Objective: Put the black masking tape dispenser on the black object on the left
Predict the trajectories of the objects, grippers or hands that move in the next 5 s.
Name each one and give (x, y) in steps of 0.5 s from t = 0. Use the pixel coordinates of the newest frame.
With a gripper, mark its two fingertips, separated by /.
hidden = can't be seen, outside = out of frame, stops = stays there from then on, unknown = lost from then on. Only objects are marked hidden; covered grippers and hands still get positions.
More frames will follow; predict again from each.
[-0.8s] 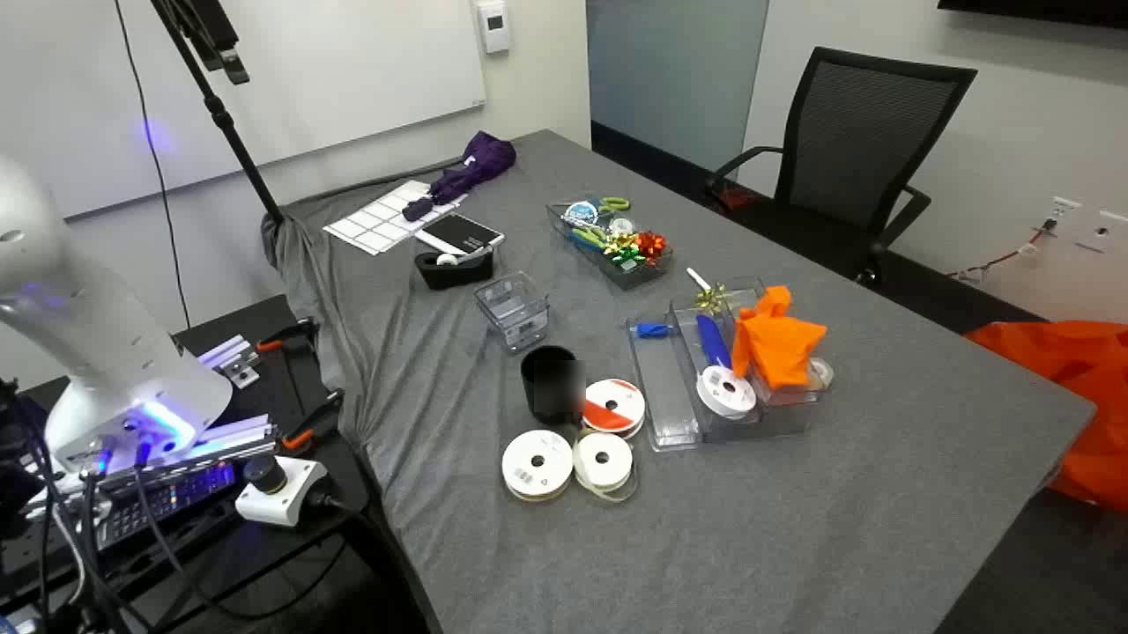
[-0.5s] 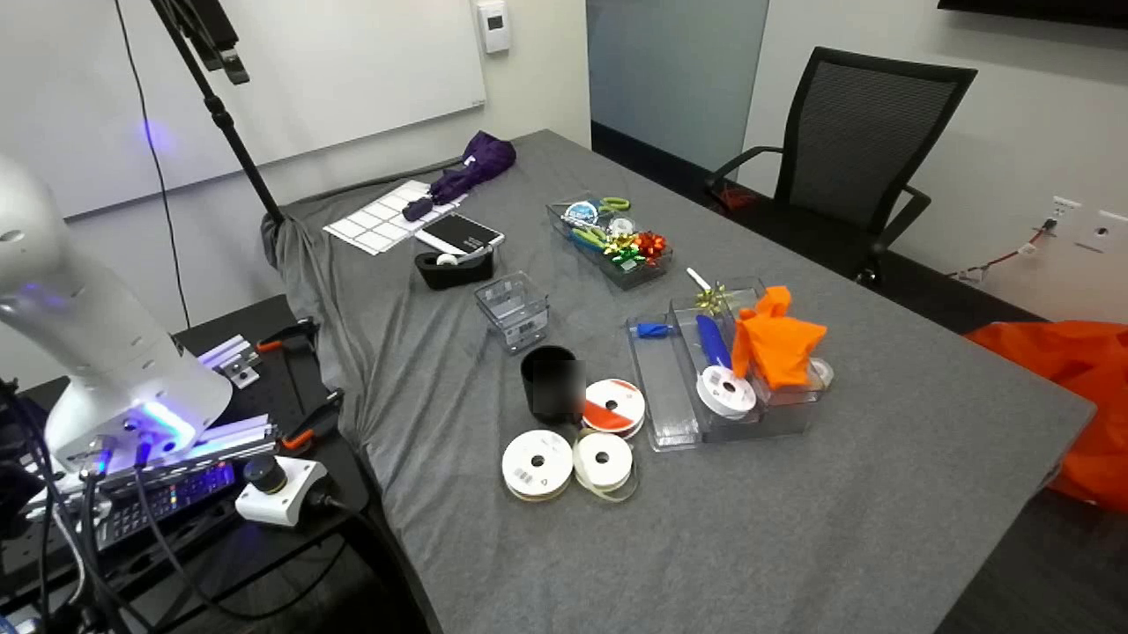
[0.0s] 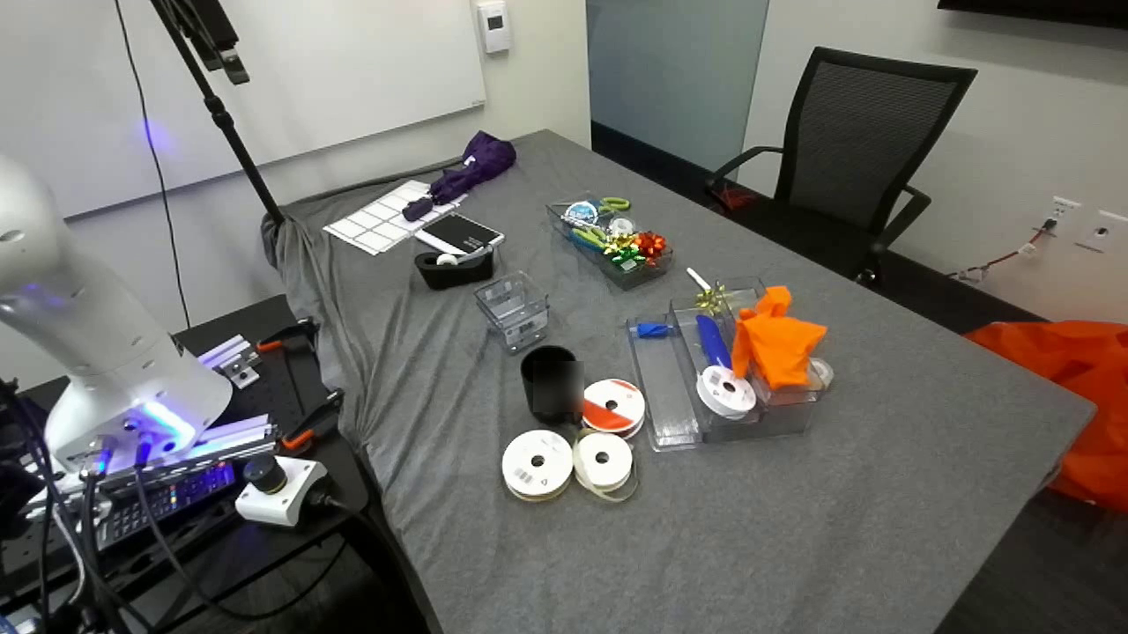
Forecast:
gripper: (243, 77)/(219, 66) (247, 75)/(223, 63) (293, 72)/(272, 55) (351, 105)/(346, 80) (375, 129)/(381, 105) (380, 138)/(388, 117) (423, 185)/(428, 171) (442, 203)/(443, 190) (444, 207)/(441, 193) (450, 240)/(434, 220) (447, 258)/(434, 229)

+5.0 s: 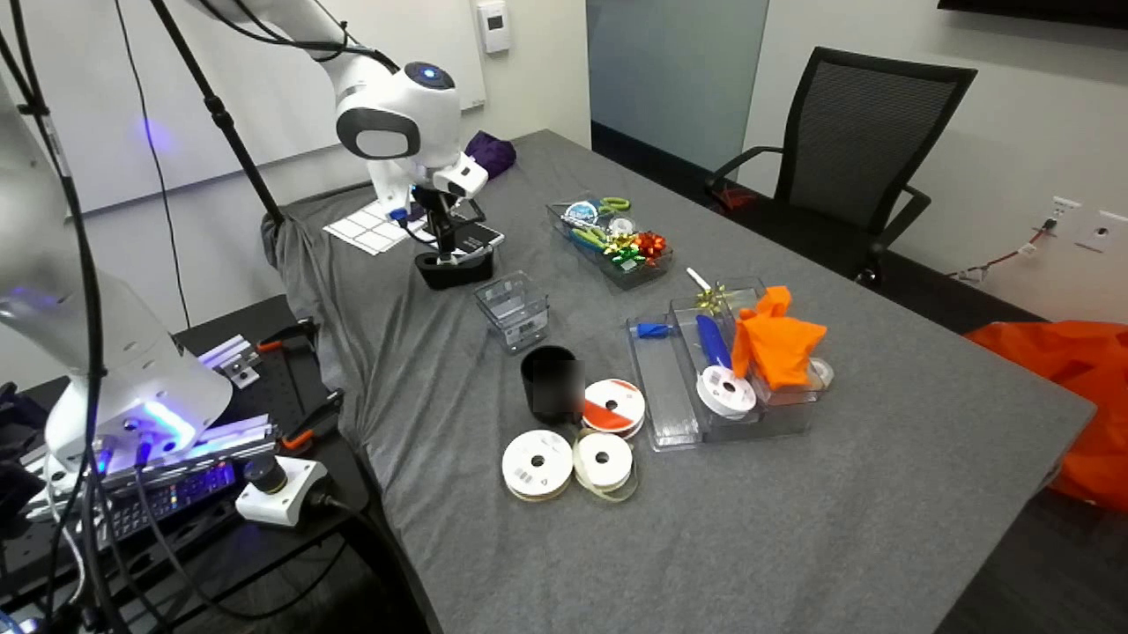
black tape dispenser: (455, 268) (455, 268) (455, 268) (455, 268) (455, 268) (456, 265) (458, 242) (459, 215) (461, 203) (463, 213) (465, 223)
gripper: (447, 258)/(434, 229) (443, 261)/(434, 230) (448, 275)/(442, 247) (452, 281)/(445, 253) (454, 285)/(448, 266) (454, 283)/(450, 265) (447, 254)/(446, 238) (444, 220)/(450, 203) (458, 213)/(468, 197) (458, 235)/(468, 220) (452, 238)/(465, 219)

